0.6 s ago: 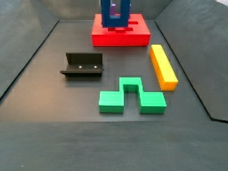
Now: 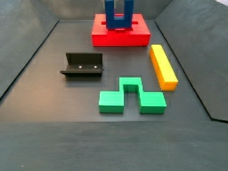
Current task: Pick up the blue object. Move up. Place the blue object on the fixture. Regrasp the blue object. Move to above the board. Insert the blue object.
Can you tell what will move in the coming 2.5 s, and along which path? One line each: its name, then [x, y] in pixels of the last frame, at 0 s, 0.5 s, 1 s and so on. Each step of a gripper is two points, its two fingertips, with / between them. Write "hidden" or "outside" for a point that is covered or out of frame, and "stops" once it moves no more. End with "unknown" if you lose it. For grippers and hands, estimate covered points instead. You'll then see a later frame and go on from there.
blue U-shaped block: [119, 14] [122, 13] [119, 15] [120, 17] [122, 19] [121, 24]
gripper: [103, 7]/[113, 7] [106, 6]/[116, 6] [103, 7]/[113, 7] [104, 9]/[114, 10] [107, 11]/[117, 12] [107, 17]/[116, 17]

